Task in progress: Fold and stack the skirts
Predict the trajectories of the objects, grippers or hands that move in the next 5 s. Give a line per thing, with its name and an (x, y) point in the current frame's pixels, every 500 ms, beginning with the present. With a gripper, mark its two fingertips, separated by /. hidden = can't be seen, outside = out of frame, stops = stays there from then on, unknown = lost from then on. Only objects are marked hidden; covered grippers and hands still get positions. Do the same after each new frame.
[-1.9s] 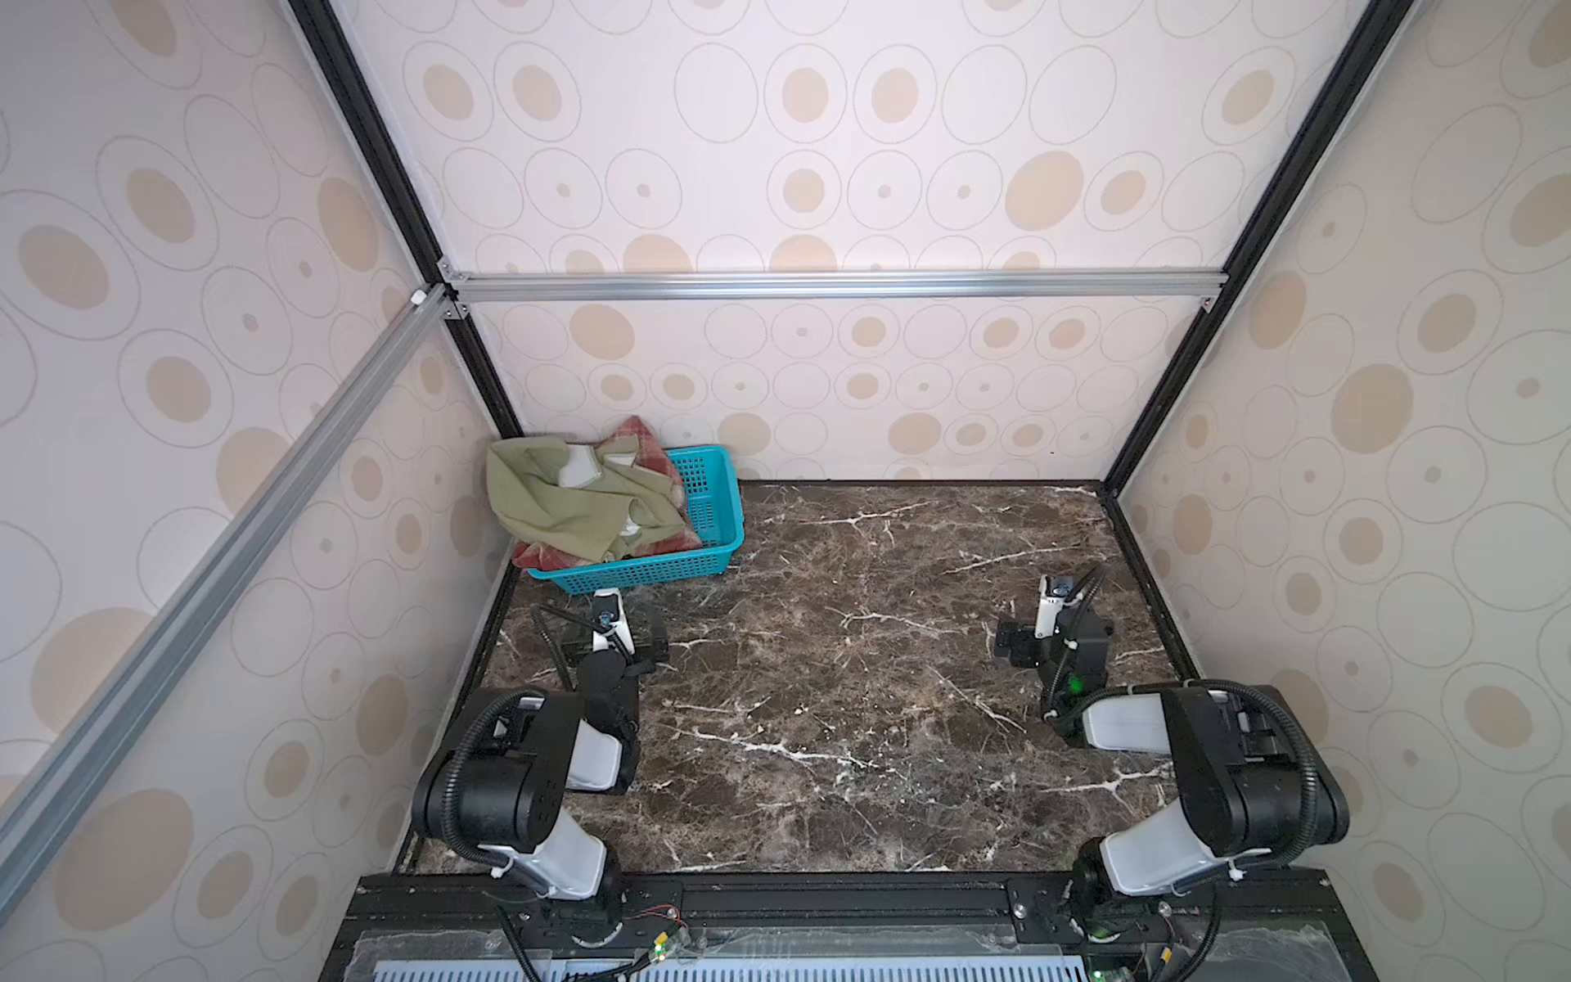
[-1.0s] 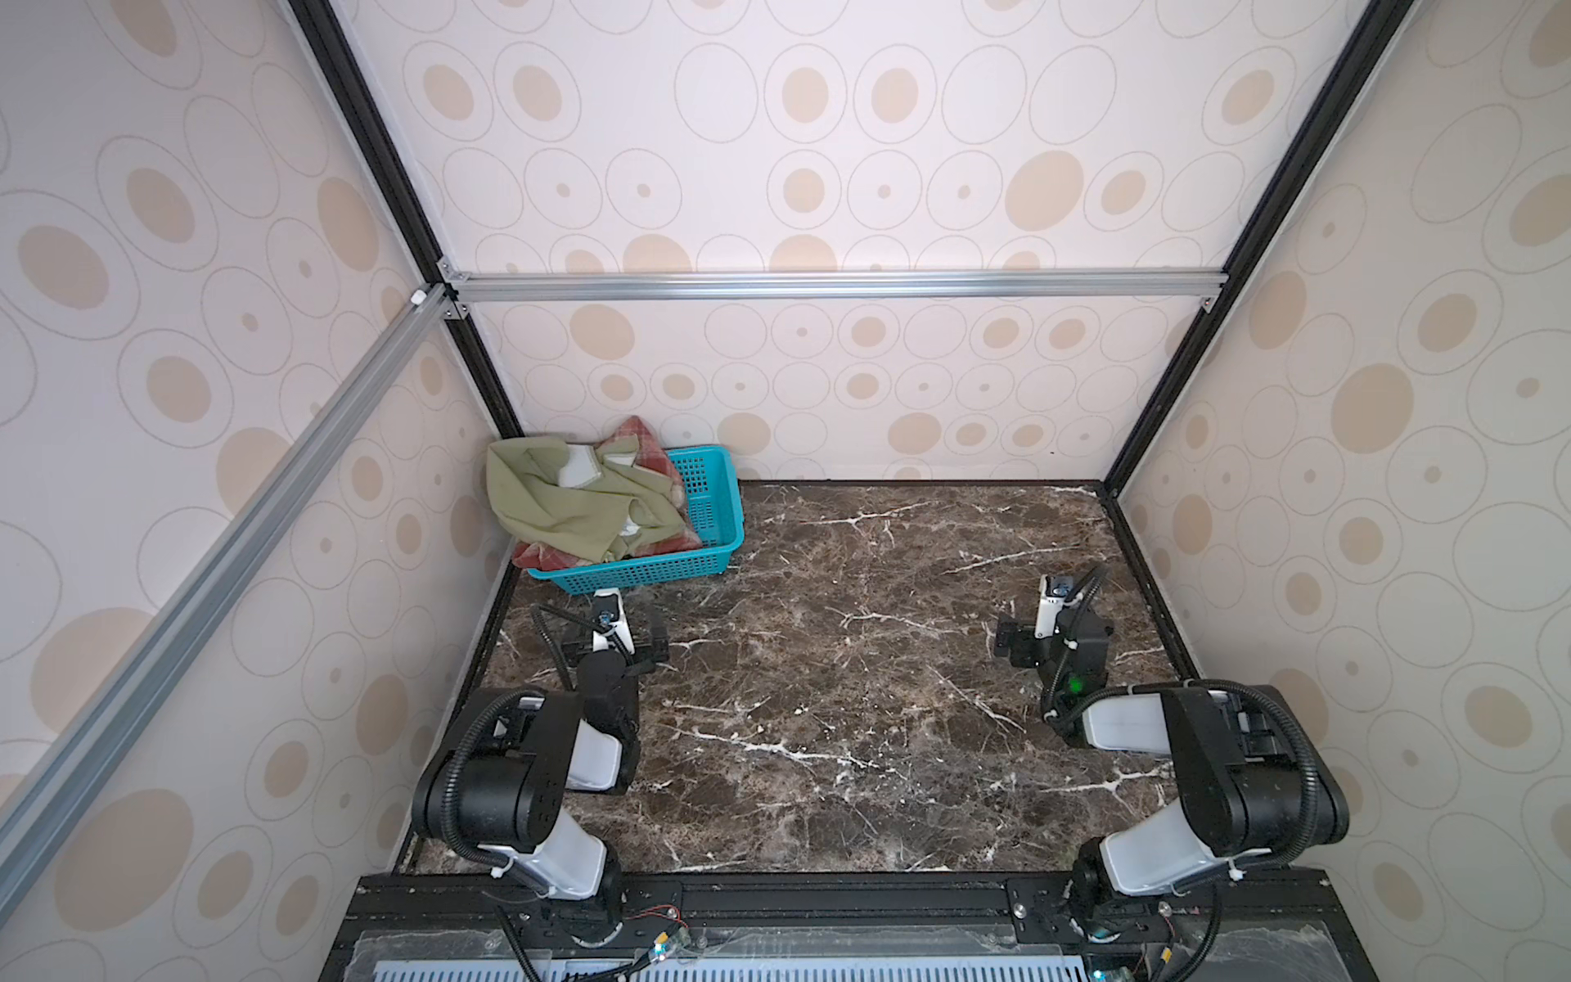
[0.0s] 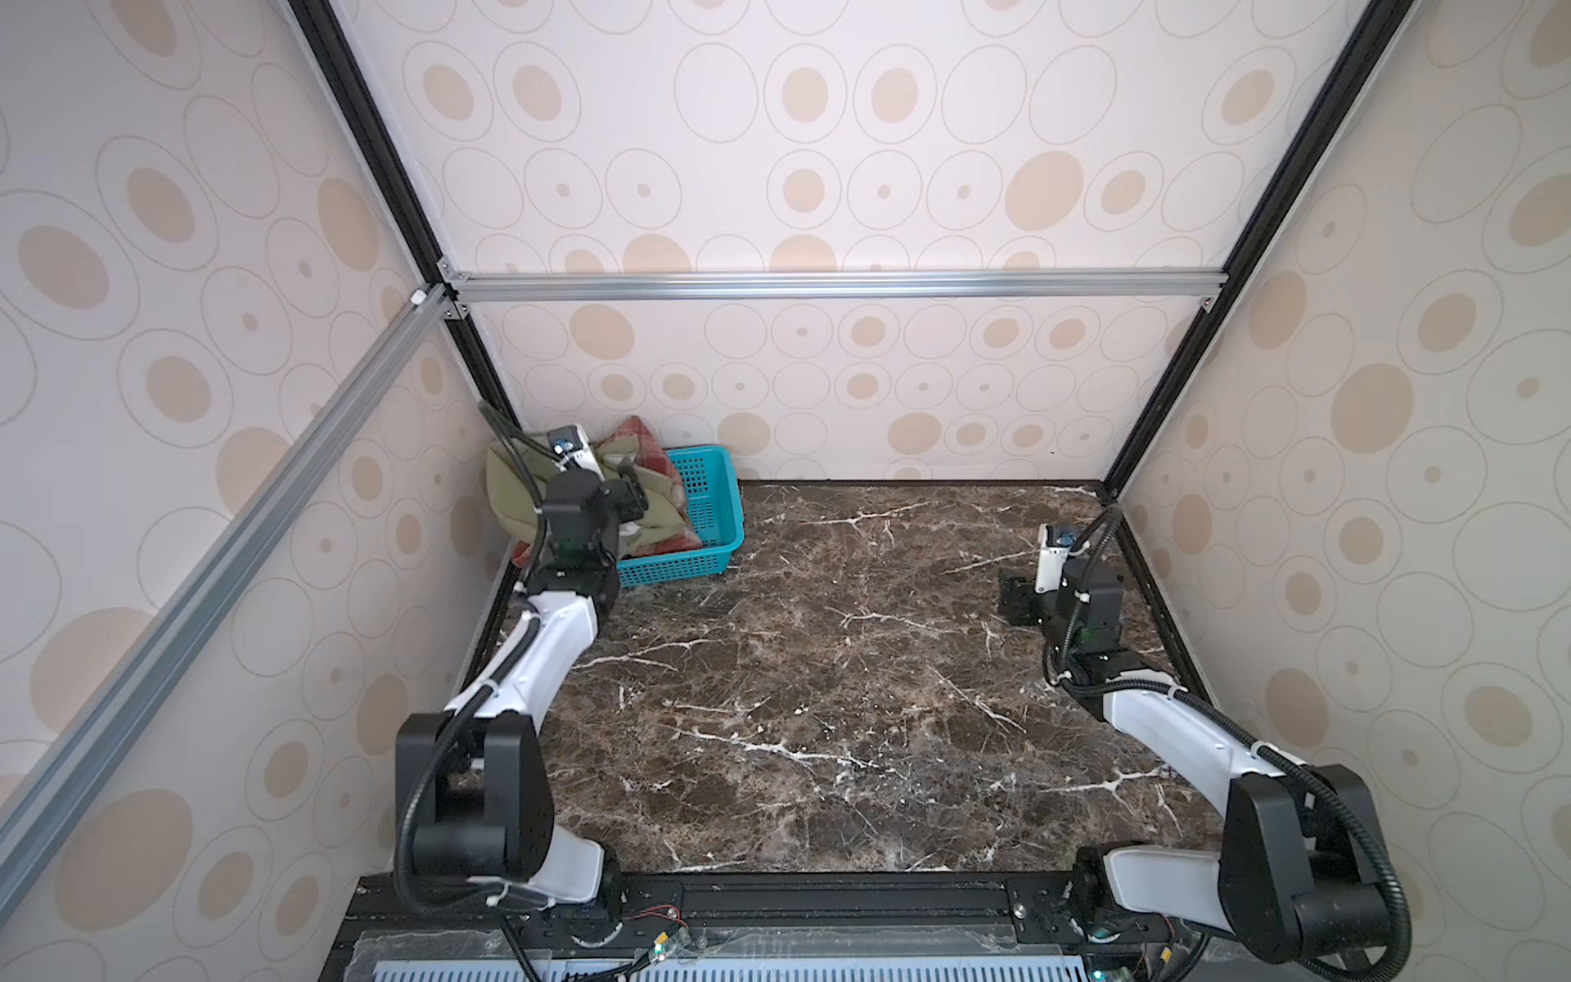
olive green skirt: (584, 498) (584, 498) (586, 498) (607, 478) (692, 440) (814, 509) (900, 549) (865, 616) (852, 631) stops
robot's left gripper: (578, 474)/(625, 461) (602, 493)/(649, 480) (623, 505)/(626, 504) (608, 415)/(610, 415) (636, 276)/(639, 276) (835, 326)/(837, 326) (895, 425)/(896, 426) (764, 620)/(801, 610) (704, 633)/(753, 624) (719, 644)/(766, 639) (747, 637)/(749, 637)
robot's right gripper: (1001, 571)/(1048, 571) (970, 589)/(1012, 589) (967, 589)/(1009, 591) (969, 578)/(1011, 581) (980, 567)/(1023, 570) (988, 569)/(1032, 572) (1002, 581)/(1049, 586) (941, 637)/(981, 634) (874, 730)/(912, 713) (854, 746)/(895, 729) (850, 730)/(853, 729)

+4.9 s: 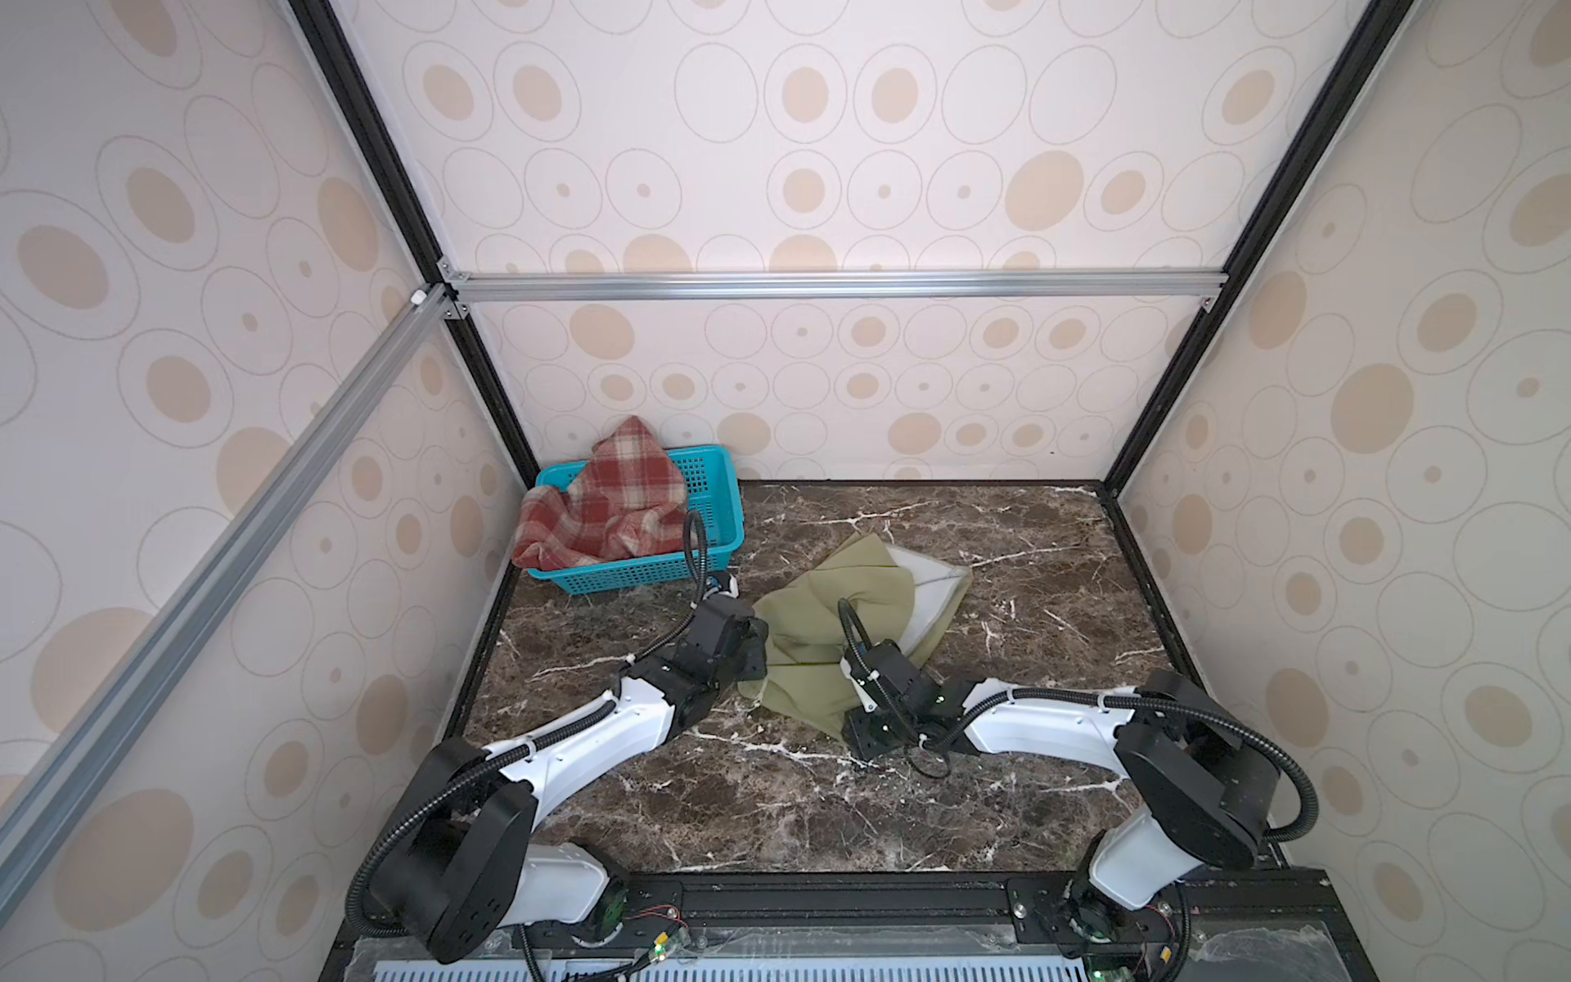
olive green skirt: (854, 631) (845, 601) (835, 582) (858, 530) (882, 532) (868, 609) (864, 621) (862, 624) (855, 630) (849, 637) (846, 646)
robot's left gripper: (742, 639)/(754, 638) (726, 588)/(728, 587) (721, 470)/(723, 469) (767, 409)/(769, 408) (771, 444)/(773, 443) (709, 676)/(743, 660) (718, 691)/(750, 682) (733, 679)/(750, 676) (736, 683)/(737, 683) (723, 709)/(725, 708) (727, 715)/(728, 714)
robot's right gripper: (843, 735)/(864, 727) (872, 669)/(874, 668) (920, 557)/(922, 556) (955, 492)/(957, 491) (966, 512)/(967, 512) (923, 736)/(957, 727) (903, 719)/(931, 716) (910, 732)/(940, 730) (903, 763)/(935, 760) (884, 770)/(908, 768) (908, 769)/(911, 769)

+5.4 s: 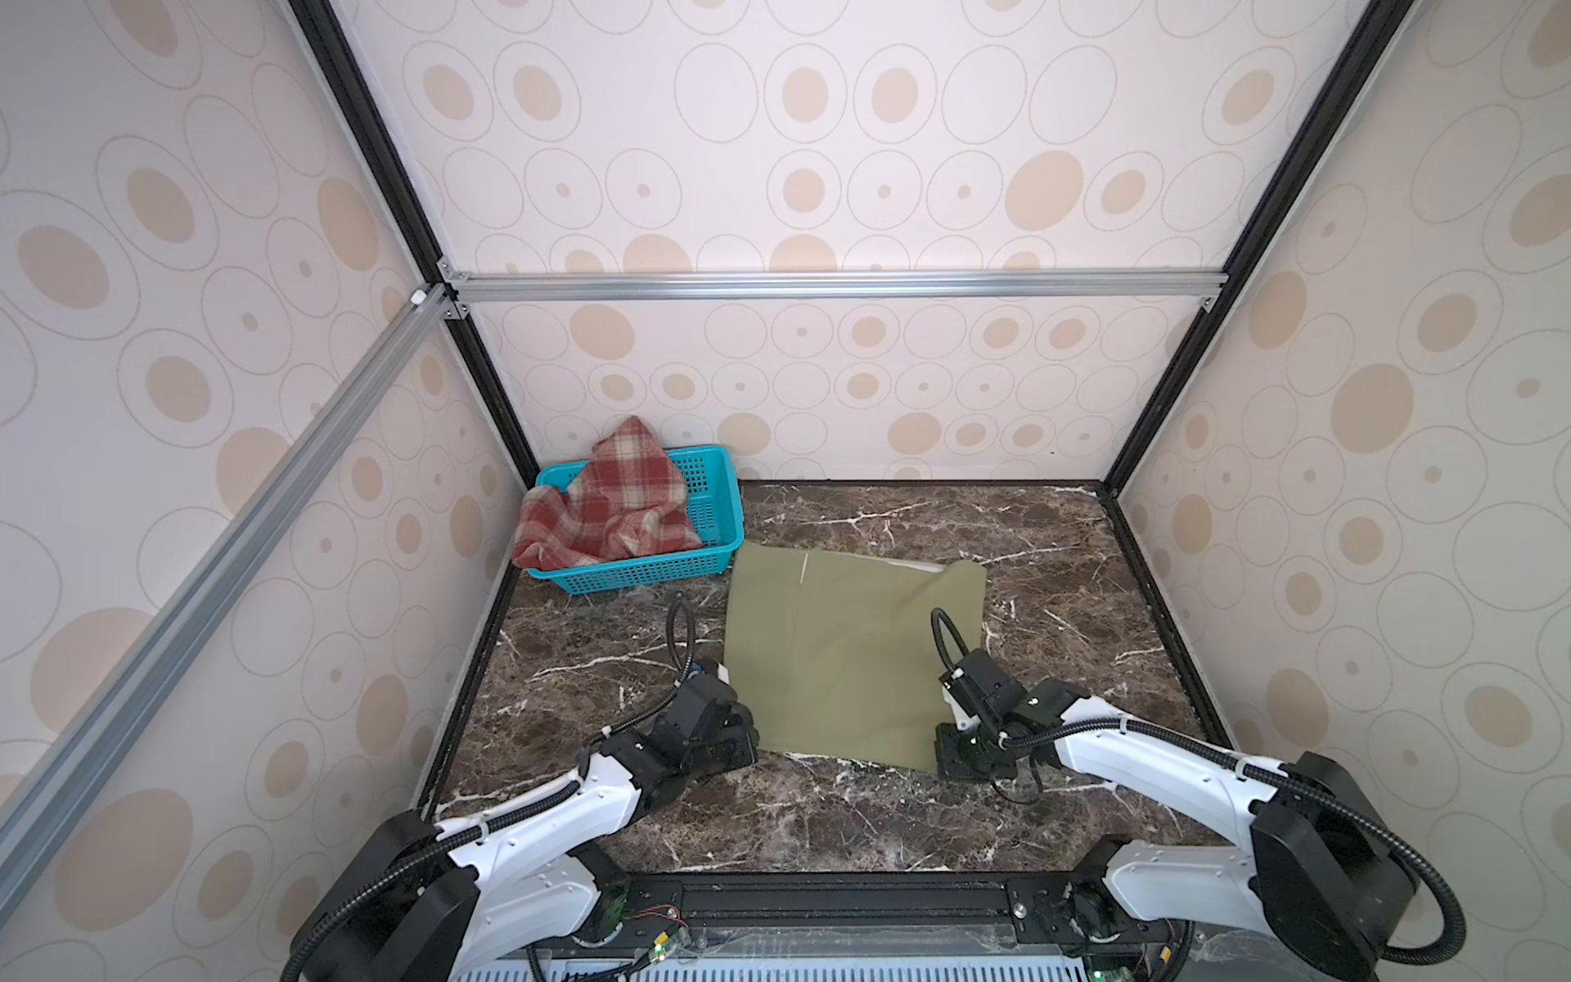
olive green skirt: (852, 655) (850, 658) (845, 652) (840, 646) (837, 646) (837, 646) (836, 646) (835, 648) (829, 653) (825, 644) (826, 611)
robot's left gripper: (752, 736)/(753, 735) (733, 727)/(744, 724) (770, 711)/(772, 711) (789, 751)/(790, 751) (792, 719)/(822, 717) (771, 772)/(806, 770) (798, 778)/(822, 777) (795, 783)/(797, 782) (746, 778)/(774, 776) (762, 788)/(781, 787) (769, 784)/(771, 784)
robot's right gripper: (944, 769)/(947, 769) (956, 764)/(985, 766) (947, 741)/(949, 741) (950, 686)/(952, 686) (951, 681)/(975, 685) (969, 703)/(999, 711) (962, 705)/(995, 714) (957, 704)/(987, 714) (932, 722)/(958, 731) (934, 724)/(955, 732) (944, 729)/(946, 730)

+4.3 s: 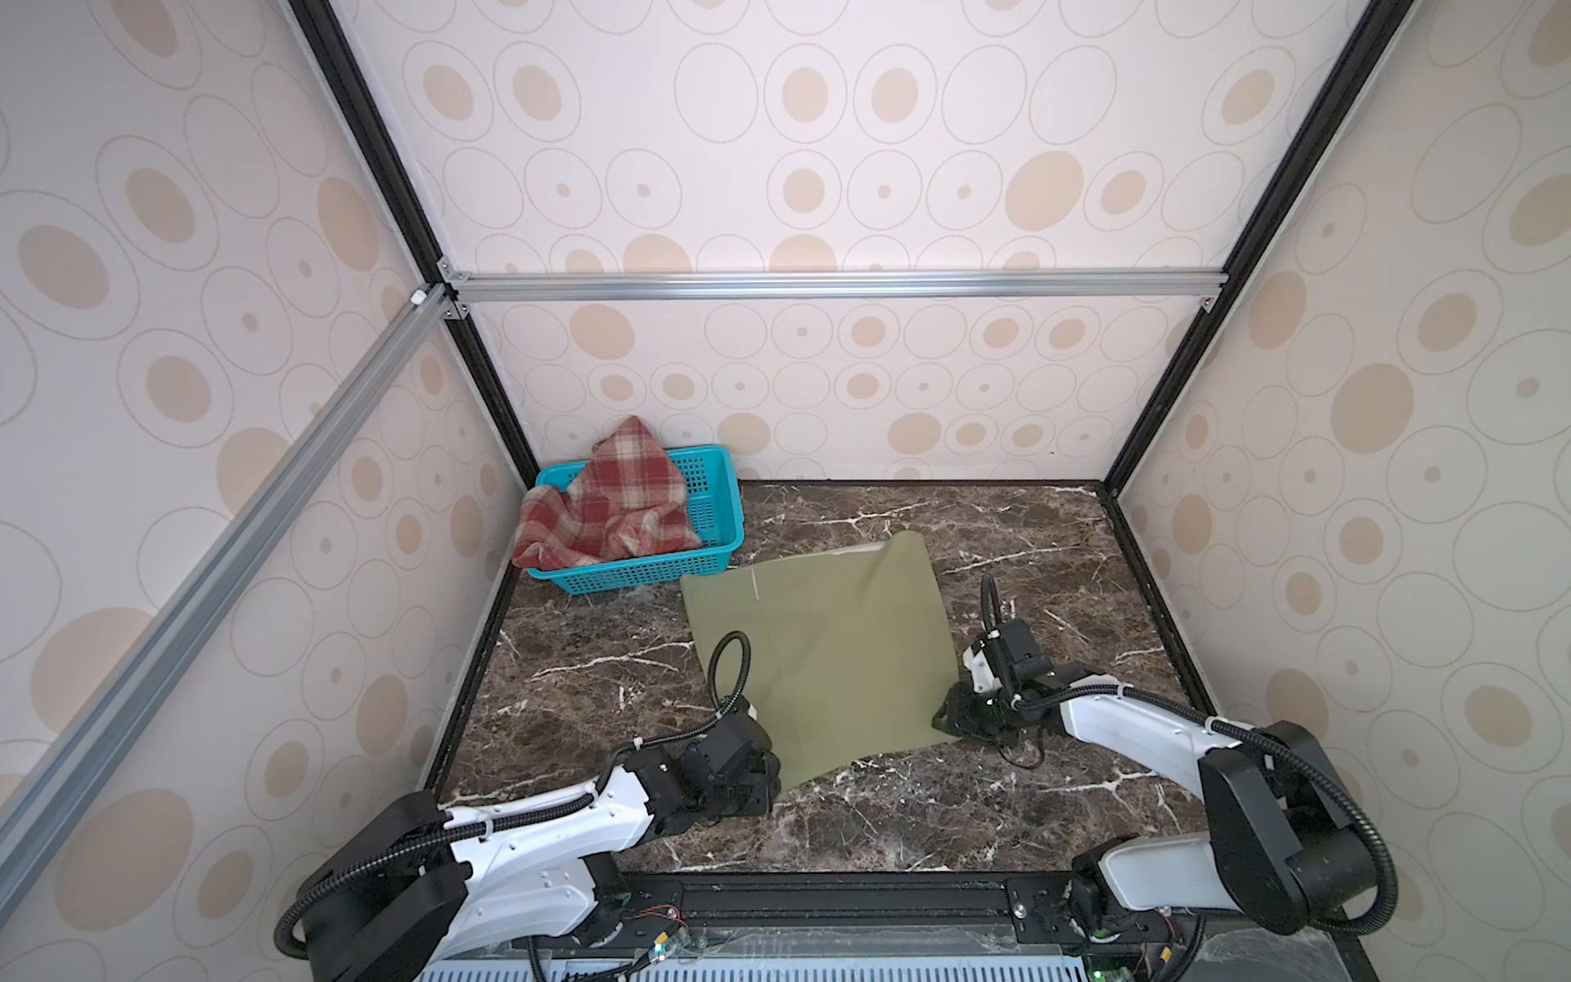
olive green skirt: (825, 655) (826, 622) (827, 588) (855, 573) (881, 495) (886, 545) (884, 643) (881, 653) (881, 653) (870, 647) (859, 642)
robot's left gripper: (756, 788)/(778, 787) (776, 786)/(778, 786) (762, 658)/(764, 658) (733, 467)/(735, 467) (778, 408)/(780, 407) (778, 517)/(780, 517) (745, 695)/(759, 693) (741, 684)/(757, 682) (754, 707)/(764, 706) (765, 742)/(775, 741) (776, 712)/(785, 712)
robot's right gripper: (933, 724)/(956, 732) (944, 729)/(946, 730) (941, 634)/(943, 635) (989, 513)/(991, 513) (988, 430)/(990, 431) (982, 553)/(983, 554) (947, 729)/(968, 735) (949, 725)/(954, 727) (961, 749)/(963, 750) (962, 687)/(964, 688) (948, 683)/(950, 684)

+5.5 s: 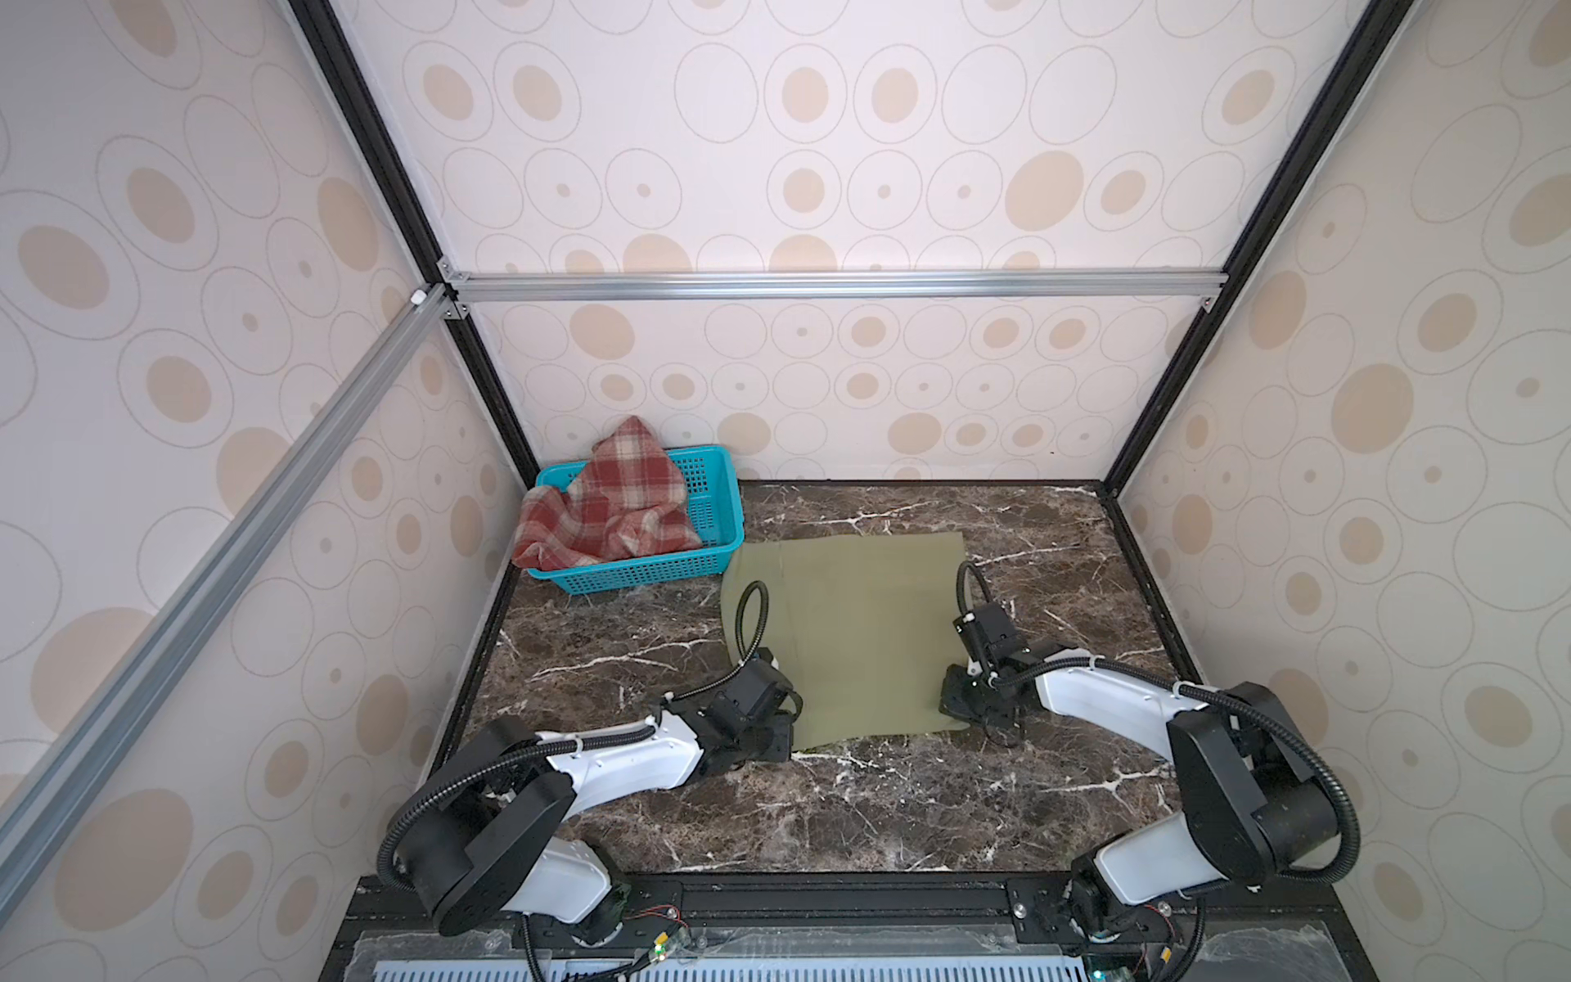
robot's left gripper: (777, 733)/(784, 733) (821, 756)/(826, 756) (819, 733)/(824, 734) (816, 755)/(820, 756) (861, 778)/(865, 778) (787, 688)/(795, 687) (706, 676)/(717, 672) (686, 682)/(718, 666) (671, 686)/(698, 673) (669, 678)/(691, 666) (675, 671)/(688, 664)
robot's right gripper: (953, 710)/(955, 711) (964, 672)/(965, 673) (954, 668)/(956, 669) (955, 688)/(957, 689) (943, 654)/(945, 655) (868, 711)/(870, 711) (856, 740)/(858, 740) (900, 767)/(902, 767) (886, 741)/(888, 740) stops

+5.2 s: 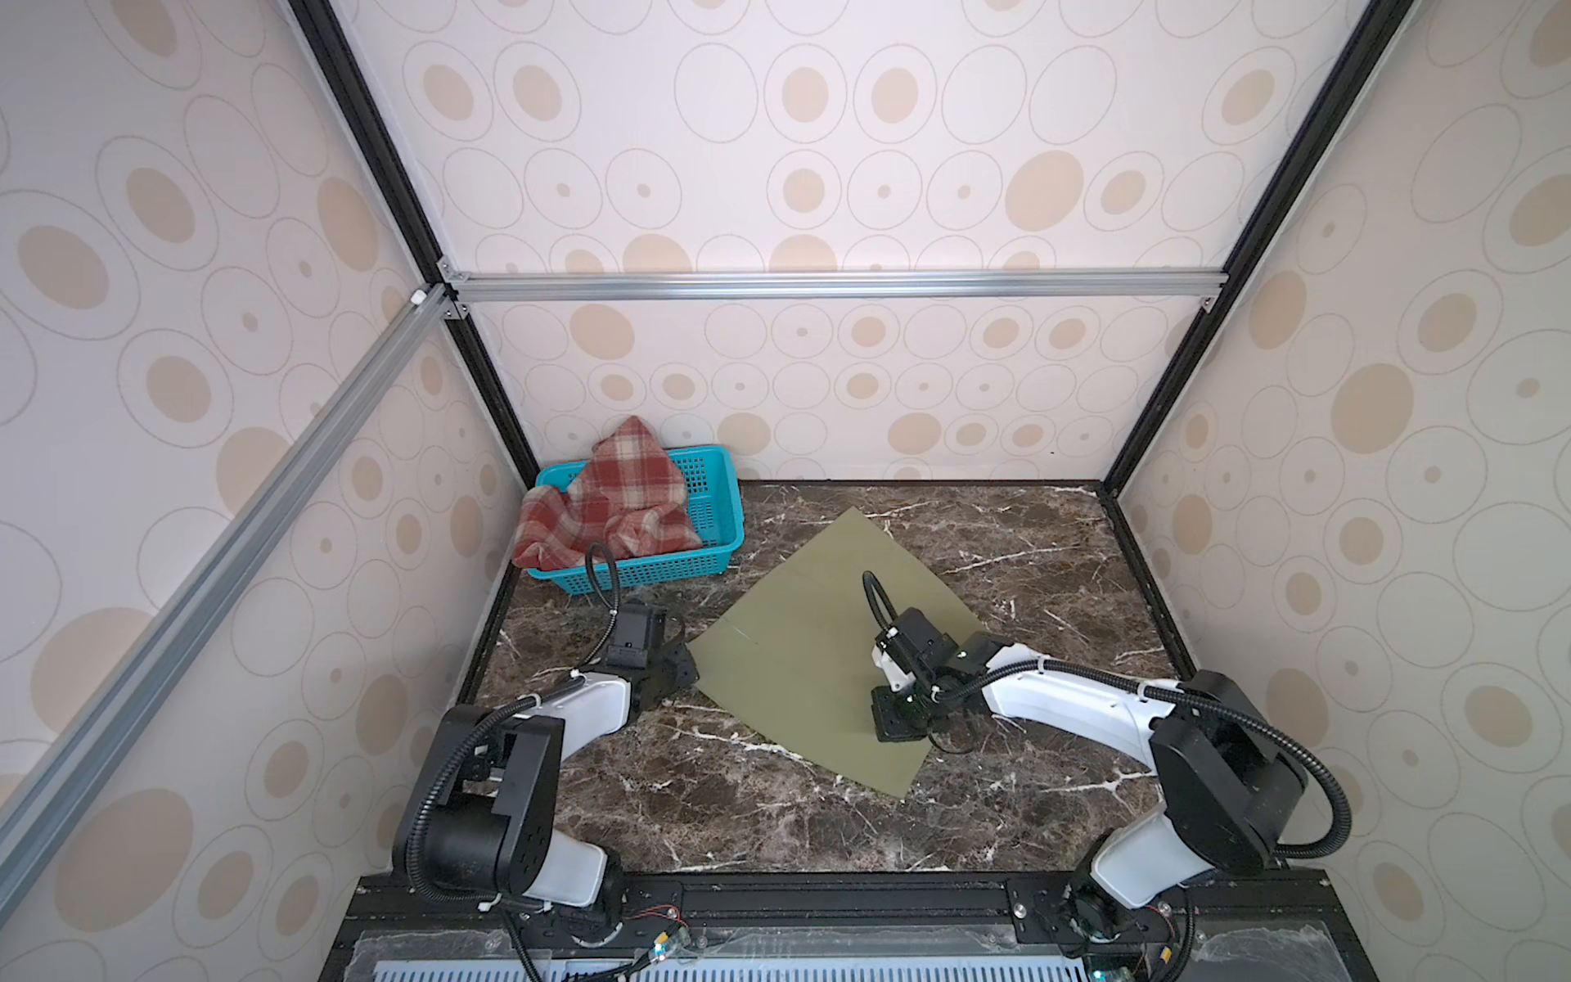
olive green skirt: (849, 651) (849, 651) (849, 651) (849, 651) (849, 651) (849, 651) (847, 653) (834, 664) (798, 687) (778, 697) (763, 702)
robot's left gripper: (671, 671)/(689, 662) (675, 665)/(683, 661) (676, 658)/(678, 657) (676, 646)/(678, 645) (677, 645)/(678, 644) (676, 646)/(678, 645) (675, 648)/(676, 647) (657, 626)/(658, 625) (614, 630)/(616, 629) (590, 619)/(592, 618) (669, 591)/(671, 590)
robot's right gripper: (878, 732)/(880, 732) (876, 730)/(878, 730) (888, 738)/(902, 733) (873, 801)/(891, 779) (876, 799)/(890, 780) (879, 798)/(890, 781) (880, 791)/(882, 788) (867, 789)/(868, 787) (846, 819)/(847, 817) (824, 845)/(825, 843) (845, 794)/(846, 793)

